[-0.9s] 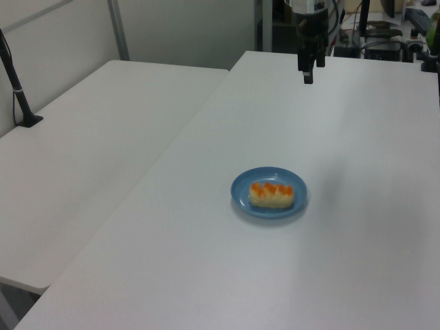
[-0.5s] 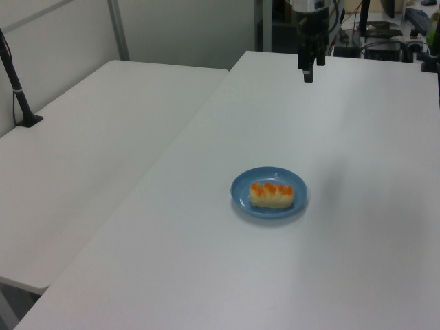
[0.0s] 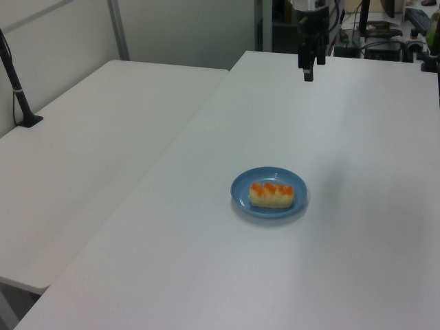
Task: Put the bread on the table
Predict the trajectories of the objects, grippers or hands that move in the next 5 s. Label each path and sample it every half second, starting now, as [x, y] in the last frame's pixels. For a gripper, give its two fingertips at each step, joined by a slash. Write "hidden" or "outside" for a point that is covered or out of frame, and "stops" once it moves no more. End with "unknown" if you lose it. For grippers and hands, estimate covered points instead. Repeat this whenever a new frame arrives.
bread loaf with orange top: [272, 195] [272, 195] [272, 195] [272, 195] [272, 194] [280, 158] [324, 134] [359, 141] [348, 188] [345, 206] [345, 207]
gripper: [321, 66]/[310, 81] [309, 80]/[301, 97] [285, 128]/[277, 148] [278, 166]/[272, 188] [279, 187]/[273, 207] [280, 172]/[276, 183] [330, 117]/[329, 127] [366, 133]/[367, 143] [351, 191]/[350, 203] [350, 191]/[345, 214] [333, 118]/[321, 138]

